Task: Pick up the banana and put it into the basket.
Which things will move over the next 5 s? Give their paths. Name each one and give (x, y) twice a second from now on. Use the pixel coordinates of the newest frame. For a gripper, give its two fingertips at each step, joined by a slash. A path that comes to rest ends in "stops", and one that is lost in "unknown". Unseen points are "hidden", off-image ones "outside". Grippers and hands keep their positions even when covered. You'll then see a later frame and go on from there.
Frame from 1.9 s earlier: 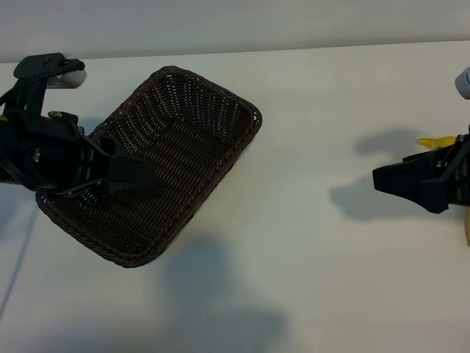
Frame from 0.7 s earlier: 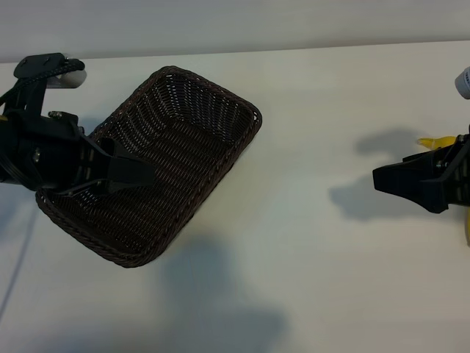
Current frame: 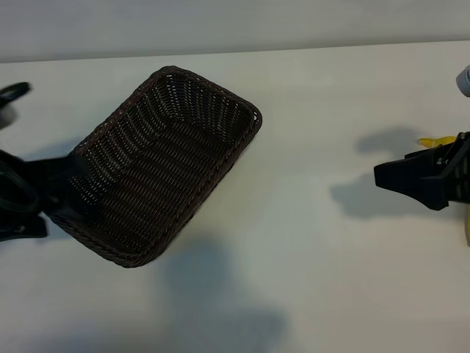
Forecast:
dark brown wicker basket: (151, 166) (151, 166) (151, 166) (151, 166) (151, 166) (154, 163) (156, 160) (158, 157) (166, 147) (191, 134) (214, 156)
robot's left gripper: (49, 226)/(86, 210) (25, 229)/(58, 200) (44, 235)/(75, 208) (58, 234)/(87, 207) (69, 235)/(95, 208) (78, 240)/(100, 215) (88, 229)/(95, 220) (86, 224)/(93, 215) (86, 204)/(93, 196) (93, 165)/(103, 159) (117, 154)/(127, 152)

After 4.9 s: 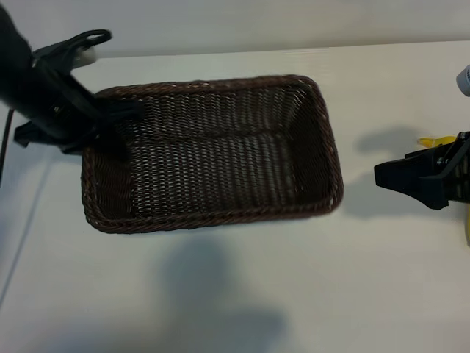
dark brown wicker basket: (211, 154) (227, 161) (238, 163) (250, 165) (258, 167) stops
robot's left gripper: (113, 154)/(123, 152) (139, 155)/(148, 153) (153, 161)/(162, 160) (174, 165)/(182, 164) (172, 164)/(181, 162) (173, 166)/(181, 165) (164, 170)/(192, 167) (159, 173)/(188, 169) (125, 159)/(158, 158) (47, 102)/(86, 108) outside/(6, 101)

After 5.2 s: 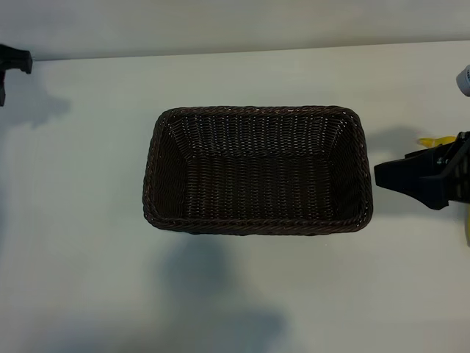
robot's right gripper: (382, 176)/(408, 166) (382, 176)/(408, 166) (382, 176)/(408, 166) (382, 176)/(408, 166) (382, 176)/(408, 166) (382, 171)/(408, 162) (387, 141)/(415, 135) (392, 108)/(422, 103) (438, 135)/outside (459, 161)/outside (459, 173)/outside

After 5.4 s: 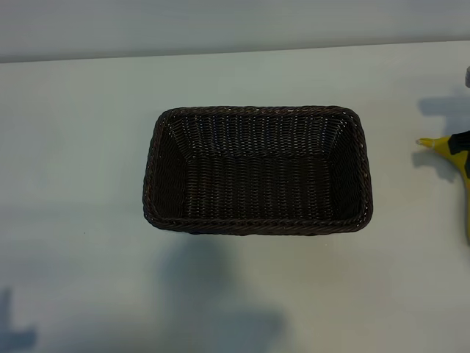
yellow banana: (464, 176) (464, 176) (464, 176) (463, 177) (461, 179) (466, 162) (467, 135) (423, 118) (341, 114) (283, 134) (255, 148)
robot's right gripper: outside outside outside (461, 184)/outside (461, 193)/outside outside outside (439, 145)/(467, 140) (340, 123)/(365, 111) (279, 145)/(292, 123) (257, 158)/(269, 137)

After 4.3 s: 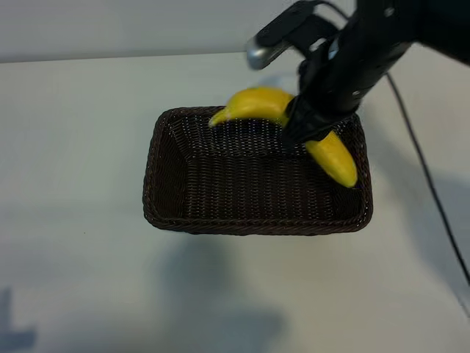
yellow banana: (293, 129) (265, 143) (251, 159) (262, 175) (273, 185) stops
robot's right gripper: (297, 135)/(315, 117) (259, 151)/(271, 128) (257, 164)/(268, 142) (259, 175)/(277, 145) (265, 152)/(290, 127) (342, 108)/(376, 94) (442, 96)/outside outside outside outside outside

